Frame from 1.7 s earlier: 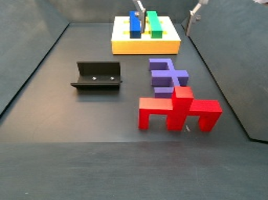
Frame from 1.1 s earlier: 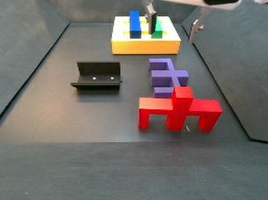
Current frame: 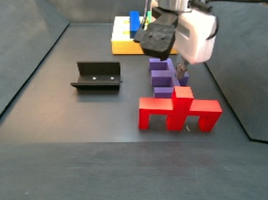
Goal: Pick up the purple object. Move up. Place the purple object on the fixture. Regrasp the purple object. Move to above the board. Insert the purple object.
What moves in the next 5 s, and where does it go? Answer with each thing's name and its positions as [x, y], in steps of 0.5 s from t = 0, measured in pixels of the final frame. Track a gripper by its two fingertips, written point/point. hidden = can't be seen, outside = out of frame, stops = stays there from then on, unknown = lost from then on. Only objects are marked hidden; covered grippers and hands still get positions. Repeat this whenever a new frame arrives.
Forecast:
purple three-legged block: [167, 78] [167, 78] [167, 78] [167, 78] [167, 78] [167, 78] [167, 77] [168, 76] [169, 76] [172, 64] [166, 61]
gripper: [162, 59]/[178, 76] [175, 64]/[183, 82] [181, 66]/[188, 83] [182, 71]/[189, 88] [179, 71]/[185, 88] [180, 74]/[183, 84] [180, 75]/[182, 82] [182, 74]/[184, 81] [183, 73]/[185, 81] [188, 59]/[191, 66] [182, 58]/[185, 66]

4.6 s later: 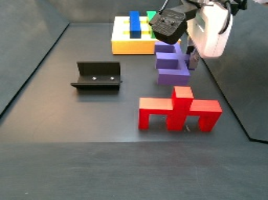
purple three-legged block: [172, 61] [165, 61] [154, 58] [142, 53] [133, 48] [125, 43] [120, 43] [117, 43] [115, 43] [113, 44] [109, 42]
gripper: [188, 59]/[191, 66] [180, 57]/[183, 65] [166, 52]/[170, 59] [154, 45]/[159, 52] [143, 37]/[149, 44] [135, 25]/[143, 34] [127, 24]/[137, 32] [120, 23]/[131, 30] [115, 23]/[127, 27] [111, 27]/[124, 31] [106, 19]/[120, 23]

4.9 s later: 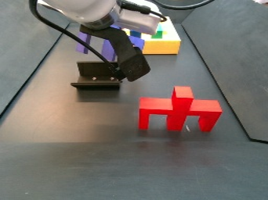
purple three-legged block: [111, 43] [101, 38] [97, 57] [93, 60] [89, 62] [97, 68] stops
gripper: [107, 20]/[121, 24] [94, 19]/[109, 19] [88, 36]/[102, 36] [87, 41]/[102, 41] [82, 46]/[96, 46] [86, 48]/[111, 49] [80, 45]/[111, 46] [76, 41]/[108, 41] [71, 41]/[104, 40] [69, 36]/[102, 35] [72, 33]/[105, 32]

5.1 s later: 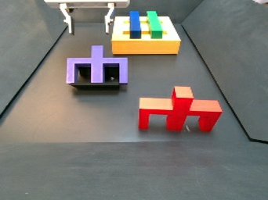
purple three-legged block: [97, 68] [97, 68] [97, 68] [97, 68] [97, 68] [97, 68] [100, 67] [102, 66] [102, 56] [100, 41] [98, 25]
gripper: [72, 34]/[105, 33] [74, 37]/[107, 36] [78, 48]/[109, 48] [81, 56]/[111, 55] [82, 56]/[112, 55] [85, 58]/[115, 56] [86, 58]/[116, 57] [95, 57]/[108, 56] [98, 55]/[111, 54] [98, 54]/[112, 53] [92, 23]/[108, 22]

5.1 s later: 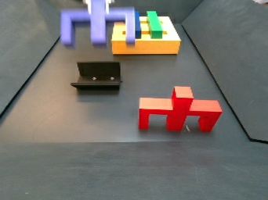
purple three-legged block: [98, 22] hidden hidden hidden hidden hidden [143, 1] [144, 4] [144, 8] [144, 12] [144, 11]
gripper: [90, 11]/[106, 11] outside outside outside outside outside outside outside [139, 1]/[149, 1] [138, 2]/[148, 2] [138, 3]/[147, 3]

